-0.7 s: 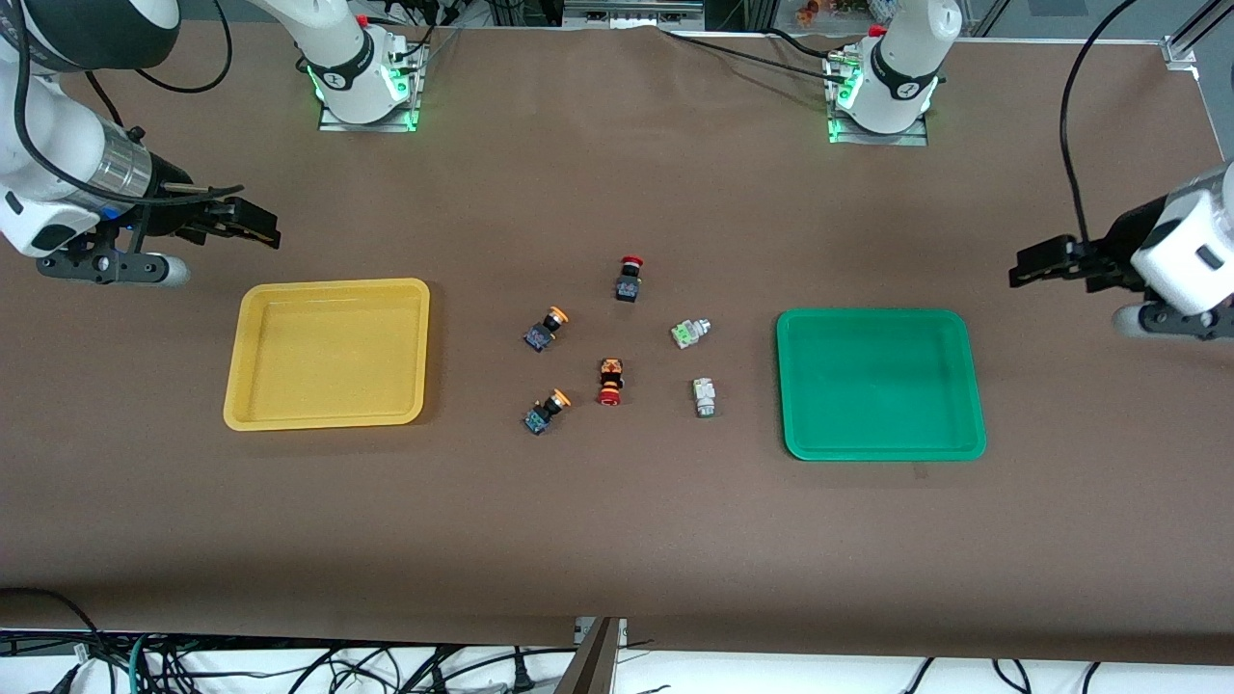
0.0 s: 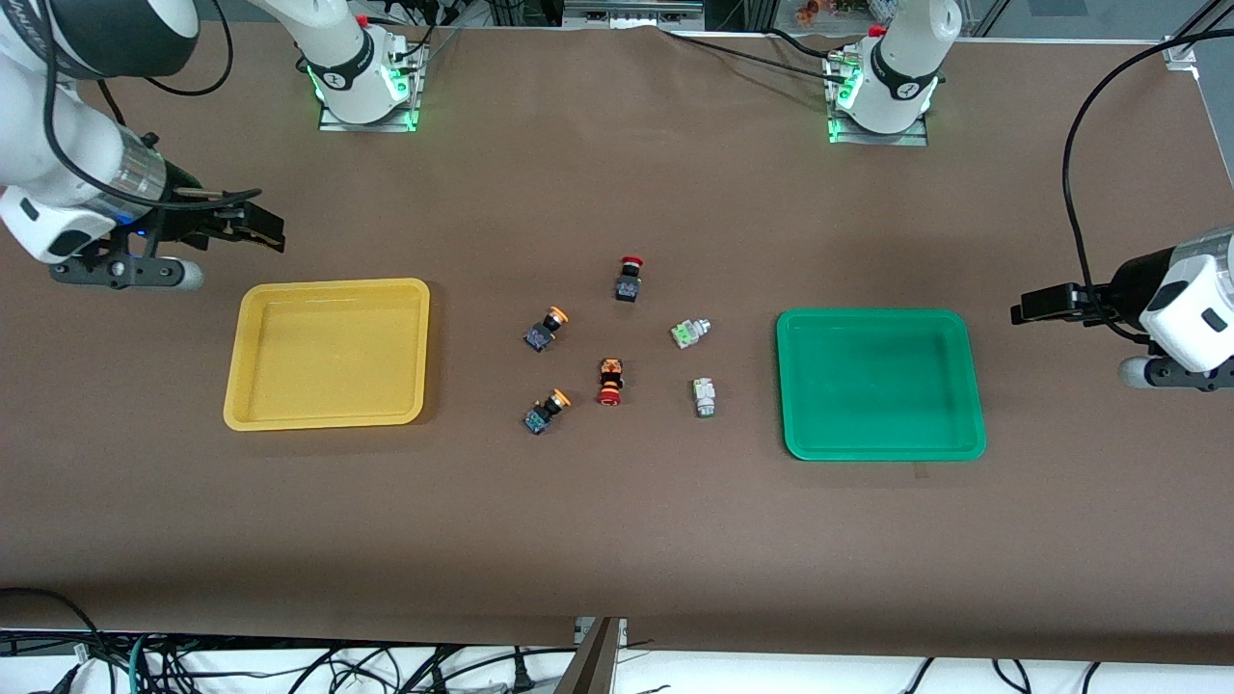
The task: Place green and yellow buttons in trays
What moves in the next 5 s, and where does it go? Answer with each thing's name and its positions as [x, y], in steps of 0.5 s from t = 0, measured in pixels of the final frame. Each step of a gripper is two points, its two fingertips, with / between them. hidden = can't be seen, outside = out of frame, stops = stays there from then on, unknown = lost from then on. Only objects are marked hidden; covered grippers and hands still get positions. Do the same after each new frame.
yellow button with black body: [546, 411] [546, 411] [546, 411] [548, 412] [533, 412] [427, 397] [345, 378] [339, 370] [339, 370] [339, 370] hidden
yellow button with black body: [546, 330] [546, 330] [546, 330] [546, 330] [546, 330] [546, 330] [546, 330] [546, 330] [546, 330] [540, 326] [445, 332]
green button with white body: [704, 397] [704, 397] [704, 397] [704, 397] [704, 397] [704, 397] hidden hidden hidden hidden [837, 386]
robot's left gripper: [1013, 314]/[1077, 315] [1011, 310]/[1083, 313] [993, 314]/[1063, 315] [843, 328]/[906, 327] [748, 383]/[802, 385] [688, 380]/[740, 377] [677, 387]/[724, 383] [689, 392]/[707, 391] [791, 405]/[810, 407] [808, 374]/[839, 378] [716, 349]/[767, 361]
robot's right gripper: [212, 244]/[281, 246] [355, 316]/[411, 331] [485, 390]/[527, 416] [537, 401]/[571, 431] [550, 408]/[564, 420] [407, 386]/[425, 392] [331, 354]/[359, 358] [409, 330]/[453, 352] [504, 311]/[541, 340] [531, 313]/[559, 336] [433, 329]/[454, 338]

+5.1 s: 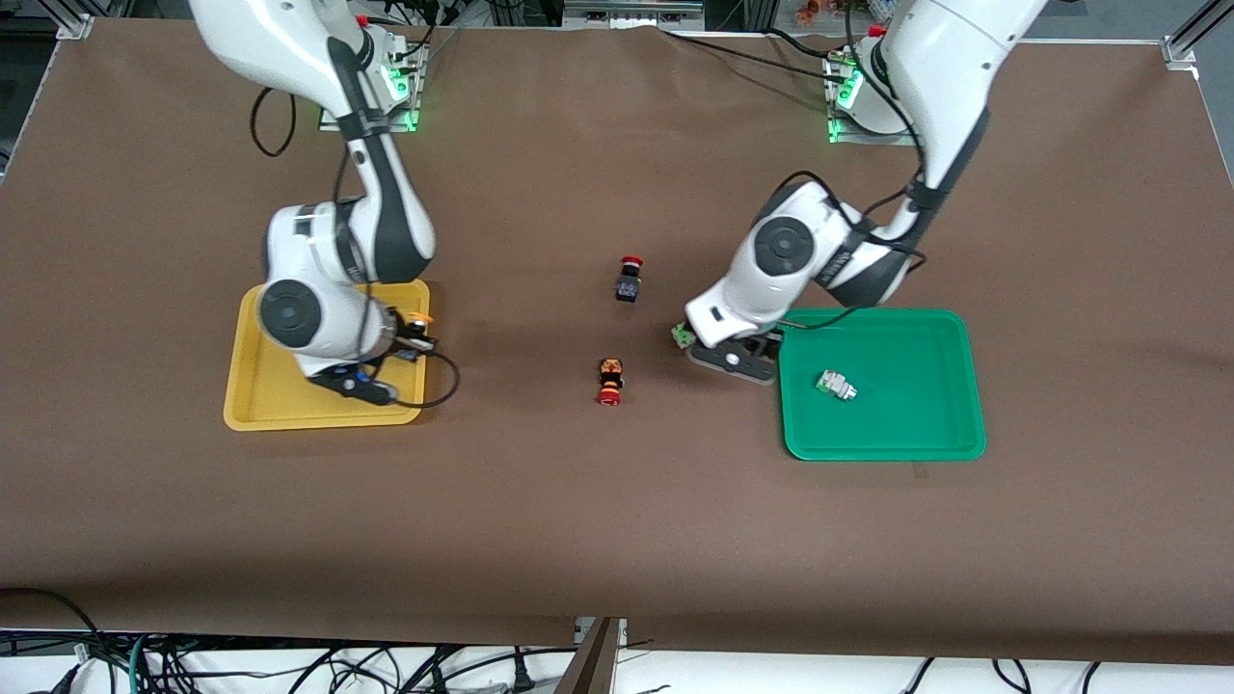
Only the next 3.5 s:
yellow button with black body: [413, 335] [388, 347] stops
green button with white body: [690, 332] hidden hidden hidden hidden [902, 393] stops
robot's left gripper: [695, 337]/[744, 353] [666, 315]/[707, 342] [665, 317]/[698, 341] [709, 355]/[729, 367] [856, 376]/[878, 389] [878, 371]/[915, 388] [962, 372]/[1032, 396] [1039, 296]/[1117, 301]
robot's right gripper: [400, 335]/[422, 342] [372, 342]/[403, 350] [359, 329]/[410, 343] [263, 251]/[326, 260] [205, 216]/[272, 223] [185, 222]/[255, 227] stops

